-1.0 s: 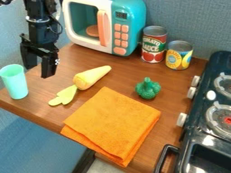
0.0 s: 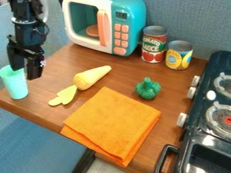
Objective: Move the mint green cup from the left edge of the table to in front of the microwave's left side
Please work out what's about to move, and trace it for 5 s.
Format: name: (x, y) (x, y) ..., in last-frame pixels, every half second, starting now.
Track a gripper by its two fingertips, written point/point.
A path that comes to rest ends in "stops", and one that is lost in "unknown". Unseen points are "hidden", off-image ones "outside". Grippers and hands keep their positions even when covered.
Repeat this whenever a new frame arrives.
mint green cup: (15, 82) (15, 82) (15, 82) (13, 82) (11, 82) (21, 68) (31, 54) (45, 50) (62, 53) (69, 53) (70, 55)
black robot gripper: (18, 69)/(33, 78) (9, 67)/(24, 76) (5, 70)/(21, 79) (7, 74)/(21, 82) (8, 75)/(20, 84) (20, 63)/(29, 69) (33, 51)/(37, 54) (48, 48)/(51, 50) (64, 51)/(67, 53) (72, 52)/(75, 54) (70, 52)/(77, 57)

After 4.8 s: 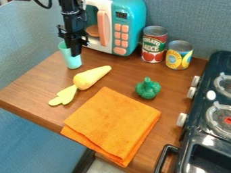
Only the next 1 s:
black robot gripper: (73, 54)/(76, 56) (65, 48)/(76, 56) (56, 42)/(70, 48)

